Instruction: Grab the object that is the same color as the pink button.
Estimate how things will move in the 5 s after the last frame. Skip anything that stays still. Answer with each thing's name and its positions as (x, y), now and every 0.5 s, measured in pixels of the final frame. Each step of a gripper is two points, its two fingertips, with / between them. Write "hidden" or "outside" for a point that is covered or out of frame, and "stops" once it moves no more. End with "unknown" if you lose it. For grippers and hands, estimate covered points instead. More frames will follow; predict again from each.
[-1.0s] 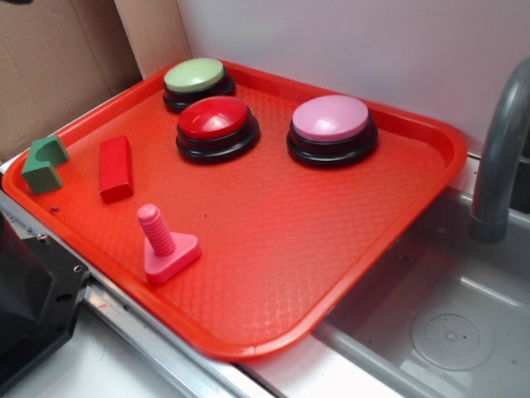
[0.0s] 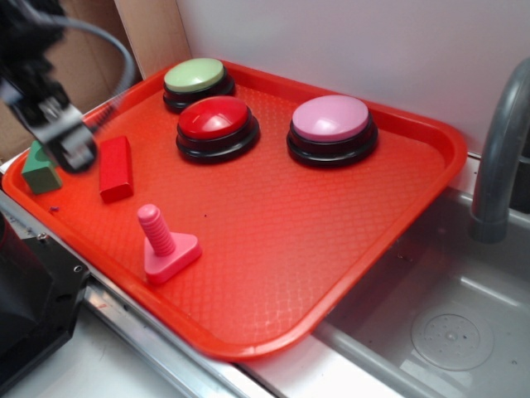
pink toy screw with triangular head: (168, 247) (168, 247) (168, 247) (178, 244) (185, 244) (185, 244) (185, 244) (185, 243) (184, 244) (158, 174) (116, 57)
robot's right gripper: (56, 134)/(85, 163) (152, 195)/(176, 237) (147, 224)/(167, 270) (174, 235)/(191, 281) (166, 242)/(174, 265) (134, 209)/(143, 229) (164, 212)/(184, 253) (175, 219)/(196, 261) (187, 227)/(200, 251) (157, 187)/(172, 209) (111, 47)/(135, 55)

